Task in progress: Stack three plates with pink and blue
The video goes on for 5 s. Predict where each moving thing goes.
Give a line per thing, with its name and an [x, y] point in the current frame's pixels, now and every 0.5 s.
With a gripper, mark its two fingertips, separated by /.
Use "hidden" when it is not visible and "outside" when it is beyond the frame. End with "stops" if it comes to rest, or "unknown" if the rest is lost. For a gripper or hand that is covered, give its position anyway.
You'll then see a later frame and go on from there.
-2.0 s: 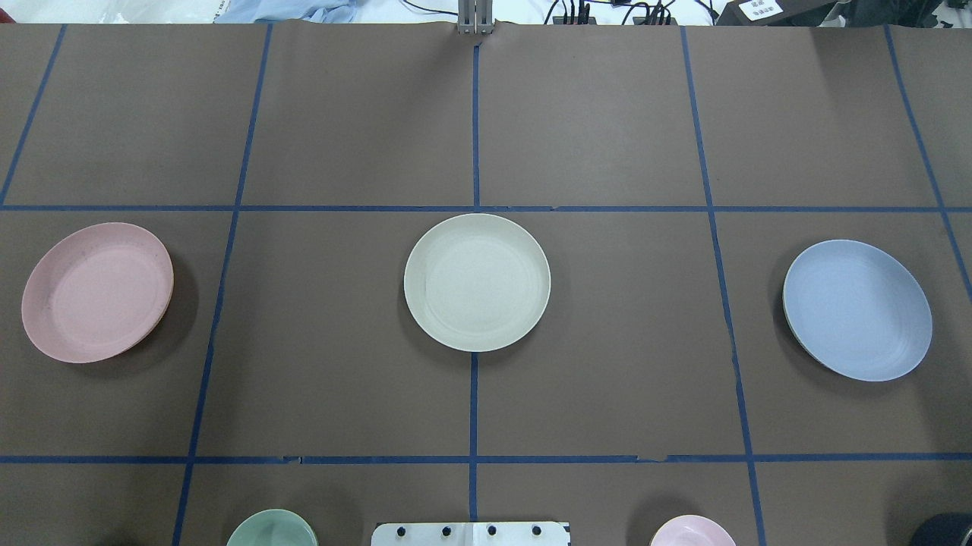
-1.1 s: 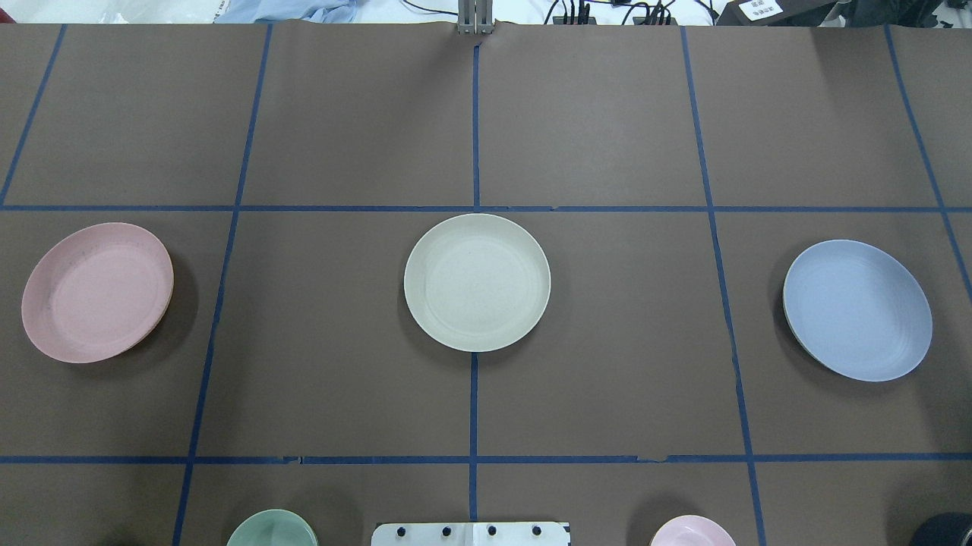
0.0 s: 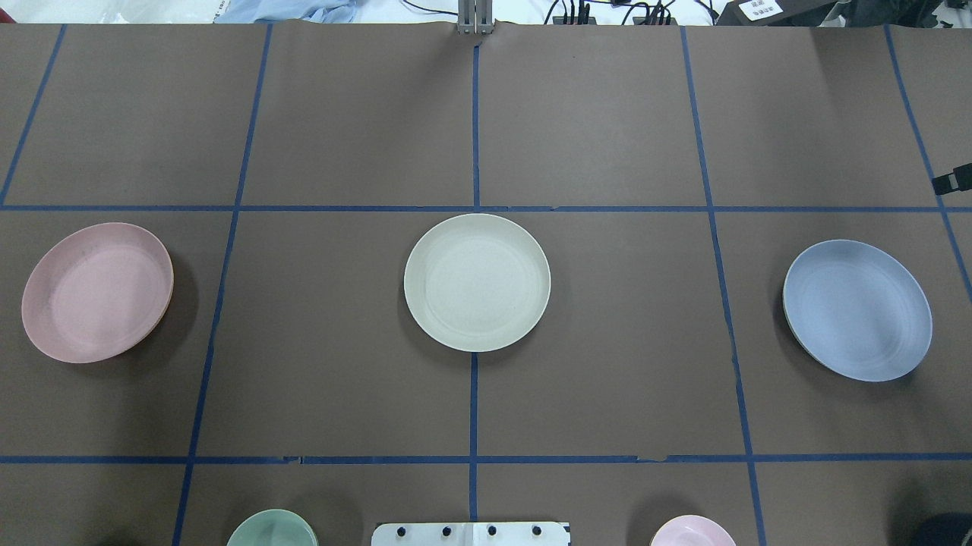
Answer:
pink plate: [97, 293] [97, 293] [97, 293] [97, 293] [112, 306] [133, 314] [215, 271] [316, 241] [446, 257] [477, 268] [484, 282]
robot's left gripper: outside outside [4, 271]/[44, 281] [29, 285]/[56, 292] [45, 291]/[55, 294] [66, 289]/[69, 290] [108, 240]/[110, 240] [244, 221]/[246, 221] [383, 250]/[385, 250] [406, 260]/[408, 259] [407, 270]/[416, 269]

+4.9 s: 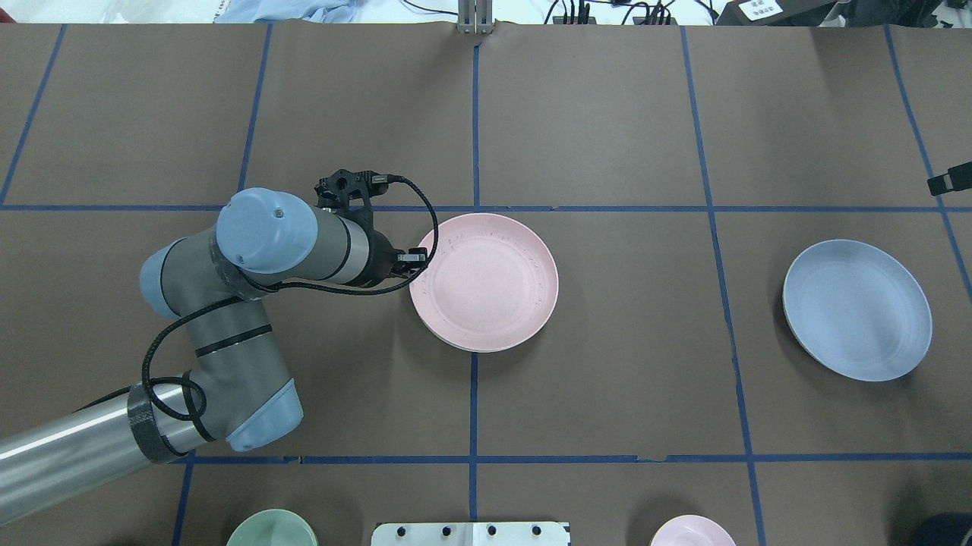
blue plate: [857, 309] [857, 309] [857, 309] [857, 309] [857, 309] [856, 310] [853, 318] [785, 278] [666, 208] [545, 237] [501, 279]
robot's left gripper: [409, 270]/[414, 269] [366, 249]/[409, 250] [214, 181]/[267, 205] [141, 149]/[192, 181] stops
robot's right gripper: [926, 187]/outside [924, 201]/outside [930, 253]/outside [901, 288]/[942, 282] [896, 303]/[929, 298] [900, 307]/[928, 303] [905, 301]/[909, 301] [854, 258]/[856, 258] [728, 199]/[731, 200] [601, 233]/[603, 233] [571, 278]/[574, 278]

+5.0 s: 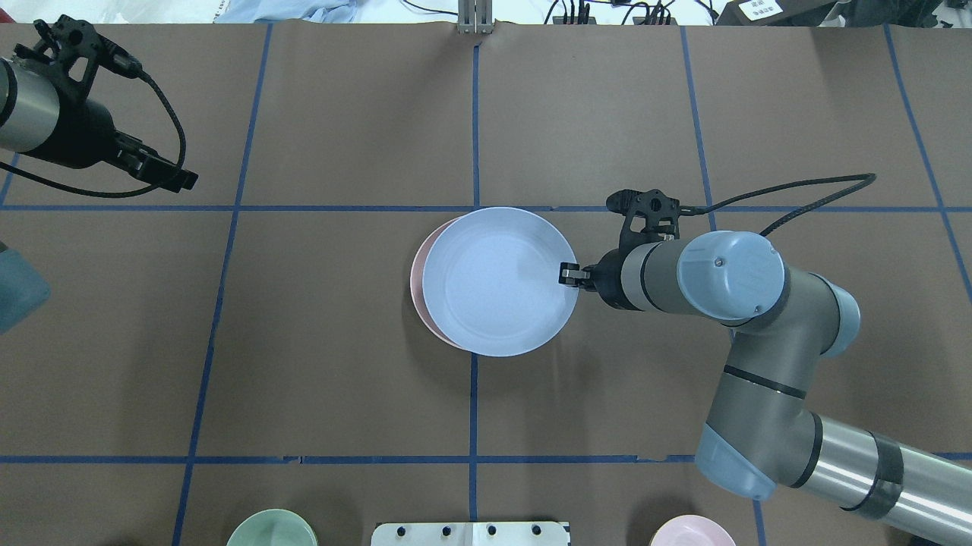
robot's left gripper: [140, 149]/[191, 181] [140, 150]/[191, 181] [140, 150]/[191, 182] [140, 150]/[191, 181] [135, 153]/[186, 185] [73, 146]/[128, 177] outside outside outside outside outside
robot's right gripper: [570, 280]/[572, 280] [555, 287]/[558, 287] [556, 281]/[558, 281] [555, 274]/[564, 275] [539, 248]/[592, 255] [640, 183]/[700, 179] [892, 152]/[947, 131] outside outside stops

